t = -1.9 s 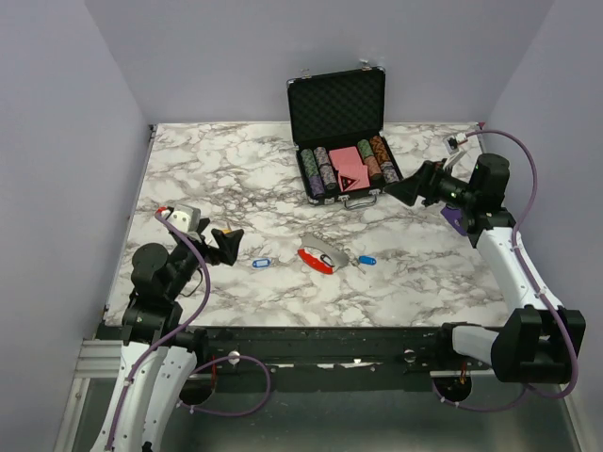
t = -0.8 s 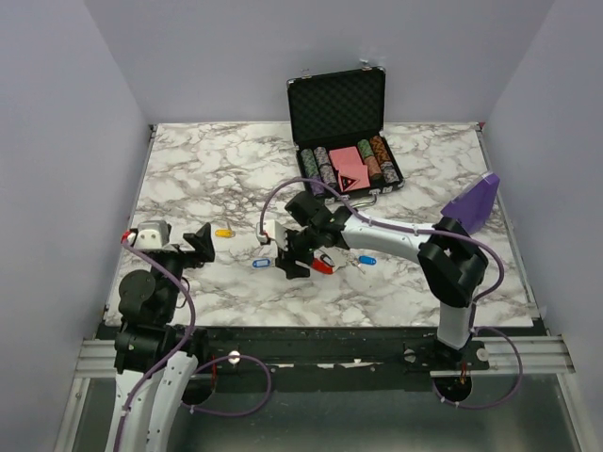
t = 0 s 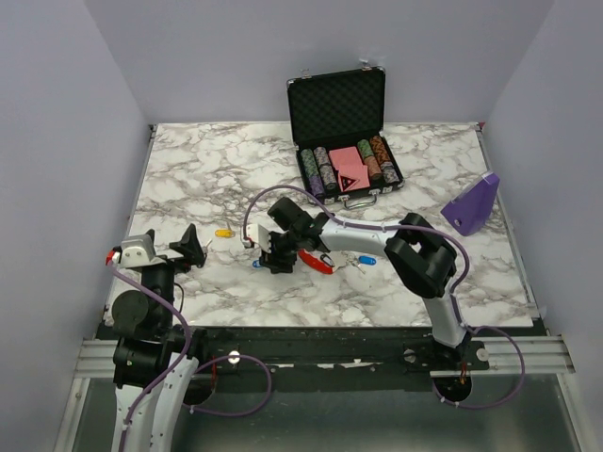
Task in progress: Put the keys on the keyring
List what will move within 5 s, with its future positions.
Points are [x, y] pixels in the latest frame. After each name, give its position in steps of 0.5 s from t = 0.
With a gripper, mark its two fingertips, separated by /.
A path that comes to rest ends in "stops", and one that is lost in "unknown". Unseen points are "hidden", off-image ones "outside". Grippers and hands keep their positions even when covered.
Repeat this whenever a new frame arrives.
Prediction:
robot's right gripper: [272, 272]/[272, 256] [270, 265]/[270, 261] [268, 263]/[269, 256] [267, 264]/[269, 252] [267, 262]/[269, 251] [269, 255]/[271, 246] [265, 260]/[270, 245] [266, 261]/[270, 250] [268, 258]/[270, 253] [271, 262]/[277, 249] [270, 256]/[278, 246]

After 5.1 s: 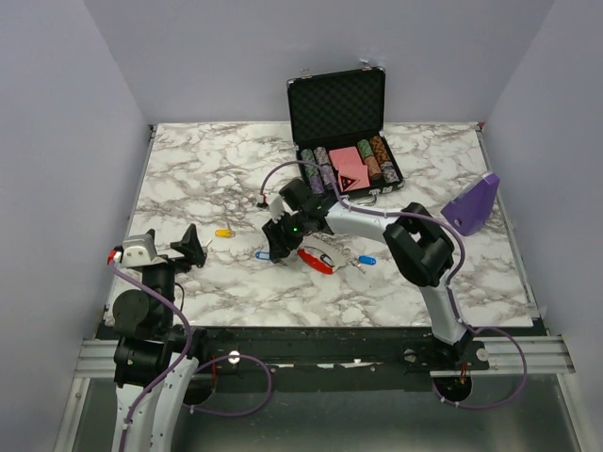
key with blue tag: [267, 256] [267, 256] [278, 258] [311, 277] [327, 287] stops
robot's left gripper: [154, 228]/[191, 223] [154, 228]/[191, 223] [188, 222]/[222, 230] [261, 248]/[273, 274] [292, 266]/[299, 301] [309, 277]/[315, 293] [318, 285]/[322, 294] [321, 276]/[324, 283] [324, 279]/[326, 283] stops
robot's right gripper: [270, 259]/[278, 249] [272, 257]/[275, 253] [278, 253]/[278, 253] [315, 270]/[315, 270] [328, 284]/[328, 284] [328, 282]/[328, 282] [326, 279]/[326, 279] stops

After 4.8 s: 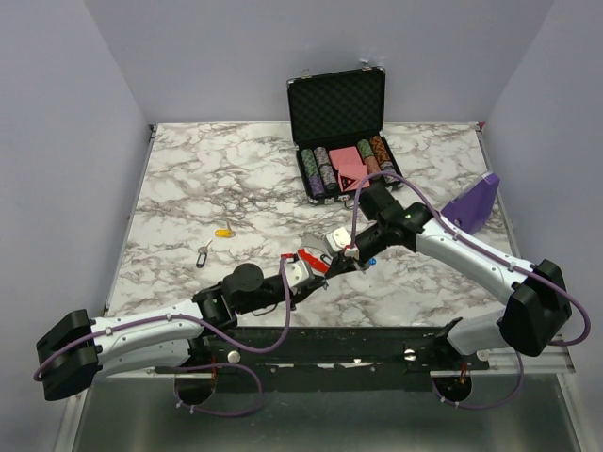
robot's left gripper: [326, 280]/[326, 282] [326, 281]/[326, 281] [320, 282]/[320, 282] [316, 283]/[316, 283] [318, 280]/[318, 280] [318, 280]/[318, 280] [301, 268]/[315, 292] [318, 272]/[326, 283] [326, 276]/[328, 282] [327, 279]/[328, 280] [329, 280]/[329, 280]

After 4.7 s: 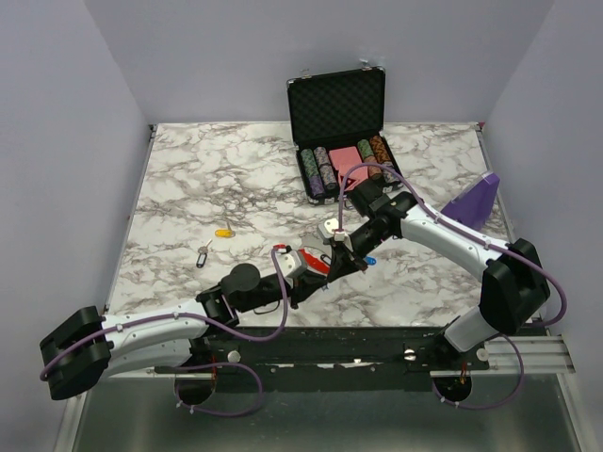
key with blue tag: [325, 285] [326, 286] [327, 286] [325, 285] [312, 276] [313, 273] [315, 274] [315, 273] [317, 277] [324, 286] [327, 287]
robot's left gripper: [328, 279]/[328, 281] [329, 280]/[329, 280] [329, 281]/[329, 281] [322, 281]/[322, 281] [311, 266]/[311, 266] [313, 266]/[313, 266] [315, 266]/[315, 266] [315, 265]/[315, 265] [299, 256]/[312, 276] [302, 275]/[314, 299] [320, 278]/[324, 289]
robot's right gripper: [328, 280]/[328, 280] [328, 281]/[328, 281] [328, 281]/[328, 281] [329, 283]/[323, 274] [319, 279]/[314, 269] [320, 271]/[315, 262] [318, 269]/[315, 265] [316, 266]/[316, 266] [321, 266]/[321, 266] [331, 282]/[331, 282] [330, 282]/[330, 282]

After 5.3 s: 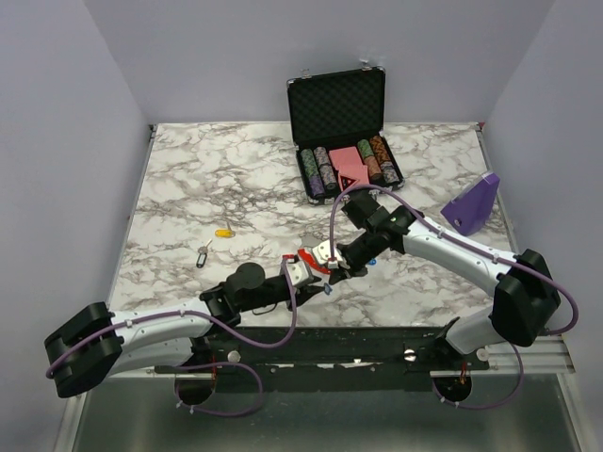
key with blue tag: [328, 288] [327, 288] [319, 289] [317, 286] [317, 284] [317, 283] [317, 280] [320, 284] [320, 285] [319, 284] [324, 280]
robot's left gripper: [323, 281]/[326, 288] [327, 285]/[327, 286] [324, 285]/[324, 285] [316, 281]/[316, 281] [318, 280]/[318, 280] [318, 279]/[318, 279] [317, 279]/[317, 279] [318, 281]/[318, 281] [319, 280]/[319, 280] [313, 271]/[320, 287] [299, 268]/[315, 294]
robot's right gripper: [330, 283]/[330, 283] [329, 284]/[329, 284] [329, 286]/[326, 281] [325, 287]/[320, 281] [323, 287]/[319, 282] [322, 285]/[318, 280] [322, 282]/[319, 276] [323, 280]/[319, 274] [321, 278]/[319, 274] [322, 277]/[322, 277] [328, 274]/[328, 274]

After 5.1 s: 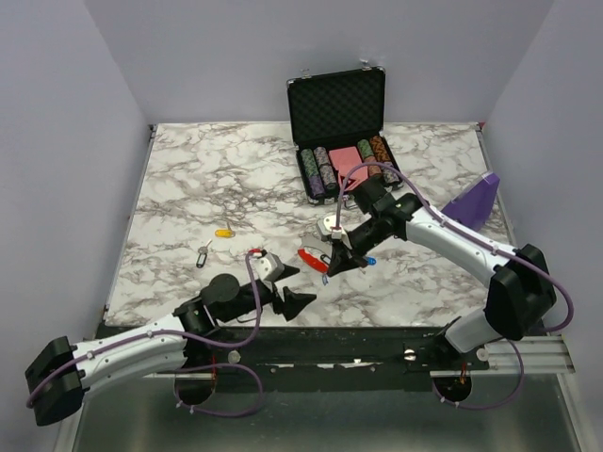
robot's left gripper: [301, 271]/[316, 294] [319, 269]/[325, 282] [324, 274]/[327, 280] [325, 276]/[327, 281] [326, 278]/[327, 280] [327, 279]/[327, 279] [317, 269]/[317, 269] stops
robot's right gripper: [328, 274]/[328, 274] [328, 275]/[328, 275] [328, 276]/[328, 276] [329, 277]/[329, 277] [329, 278]/[329, 278] [329, 279]/[328, 277] [324, 279]/[319, 270] stops

